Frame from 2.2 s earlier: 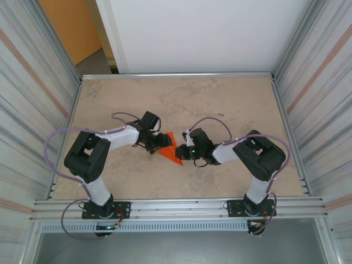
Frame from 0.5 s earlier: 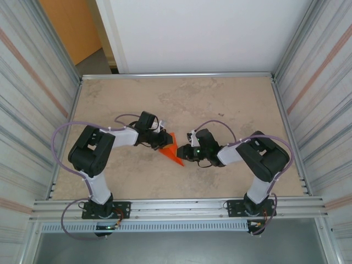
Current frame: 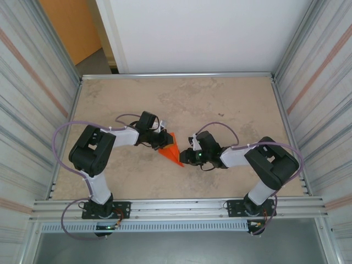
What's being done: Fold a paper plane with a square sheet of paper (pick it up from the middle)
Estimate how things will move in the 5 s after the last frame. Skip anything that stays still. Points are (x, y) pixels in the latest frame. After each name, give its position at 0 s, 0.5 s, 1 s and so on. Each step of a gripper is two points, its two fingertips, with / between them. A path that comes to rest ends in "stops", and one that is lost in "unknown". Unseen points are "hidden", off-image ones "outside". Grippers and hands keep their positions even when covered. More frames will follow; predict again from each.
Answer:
robot's right gripper: (178, 159)/(181, 159) (180, 161)/(181, 161) (180, 162)/(181, 163) (180, 162)/(181, 162) (180, 162)/(182, 162) (180, 162)/(182, 162) (182, 156)/(186, 156) (173, 154)/(175, 154) (174, 156)/(176, 156) (176, 157)/(177, 157) (177, 157)/(179, 158)

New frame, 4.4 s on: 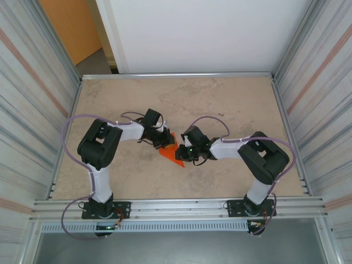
robot's right gripper: (176, 157)/(177, 157) (177, 157)/(178, 157) (180, 159)/(182, 159) (182, 162)/(185, 162) (183, 163)/(184, 163) (184, 163)/(184, 163) (181, 157)/(183, 157) (176, 160)/(177, 160) stops

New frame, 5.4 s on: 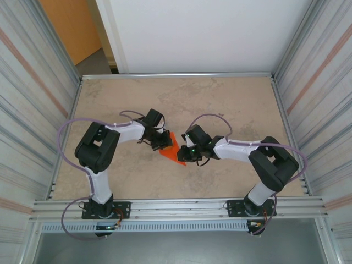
robot's left gripper: (171, 147)/(172, 147) (171, 147)/(171, 147) (171, 148)/(171, 148) (171, 147)/(172, 147) (171, 147)/(172, 146) (174, 143)/(175, 143) (178, 149)/(179, 148) (173, 145)/(174, 145) (161, 134)/(161, 134) (151, 126)/(152, 125) (142, 139)/(152, 132)
robot's right gripper: (178, 158)/(180, 158) (180, 162)/(181, 162) (181, 163)/(182, 163) (186, 163)/(188, 163) (180, 158)/(180, 158) (180, 158)/(180, 158) (180, 158)/(180, 158) (180, 159)/(180, 159) (180, 158)/(180, 158) (177, 155)/(181, 156) (178, 140)/(185, 140)

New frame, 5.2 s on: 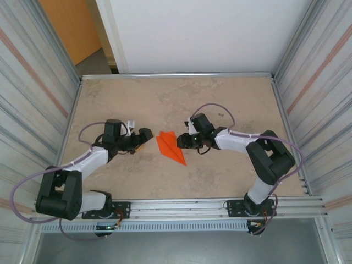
orange folded paper: (171, 146) (169, 146) (167, 132) (166, 128) (169, 125) (168, 125) (168, 124) (160, 127) (159, 136) (161, 137) (163, 138)
robot's left gripper: (145, 144)/(154, 136) (148, 141)/(156, 133) (161, 136)/(166, 132) (169, 132)/(172, 130) (171, 130)/(172, 130) (171, 130)/(171, 130) (170, 130)/(171, 130) (161, 136)/(162, 137) (158, 140)/(159, 141) (159, 142)/(164, 145) (167, 149)/(176, 153)
robot's right gripper: (177, 144)/(183, 144) (173, 143)/(173, 143) (172, 128)/(173, 128) (172, 125)/(172, 125) (172, 123)/(173, 123) (178, 119)/(181, 121) (196, 121)/(203, 124) (210, 126)/(220, 130) (218, 128)/(228, 133) stops

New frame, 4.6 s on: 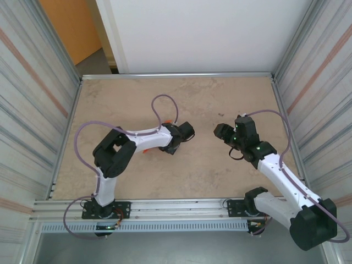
orange folded paper: (161, 137) (163, 138) (165, 139) (168, 140) (174, 144) (175, 144) (175, 144) (174, 144) (175, 144) (181, 142) (184, 142)
robot's left gripper: (160, 142)/(166, 146) (169, 150)/(180, 154) (157, 142)/(167, 141) (157, 143)/(165, 141) (166, 149)/(171, 147) (167, 150)/(171, 147) (167, 150)/(171, 147) (167, 150)/(172, 147) (165, 149)/(172, 146) (171, 146)/(178, 148) (178, 149)/(184, 155)
robot's right gripper: (217, 129)/(227, 135) (215, 128)/(225, 134) (213, 128)/(222, 134) (209, 130)/(218, 137) (183, 143)/(191, 148) (180, 149)/(185, 154) (178, 148)/(181, 152) (177, 147)/(180, 150) (179, 148)/(180, 149) (188, 146)/(188, 146) (188, 145)/(188, 145)

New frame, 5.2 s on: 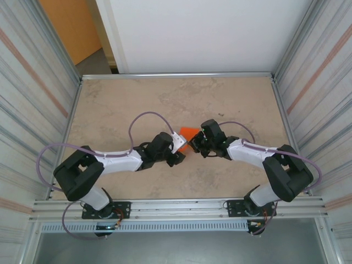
orange folded paper: (185, 142) (185, 142) (185, 144) (186, 146) (187, 148) (187, 150) stops
robot's left gripper: (179, 149)/(184, 155) (181, 148)/(185, 153) (182, 150)/(183, 151) (182, 150)/(182, 151) (184, 153)/(184, 153) (185, 154)/(185, 154) (185, 153)/(185, 153) (183, 153)/(184, 153) (183, 154)/(183, 154) (181, 156)/(183, 154) (174, 154)/(179, 153)
robot's right gripper: (189, 144)/(189, 145) (187, 143)/(188, 144) (188, 141)/(191, 146) (200, 135)/(206, 143) (196, 141)/(206, 147) (192, 146)/(204, 151) (188, 145)/(200, 150) stops

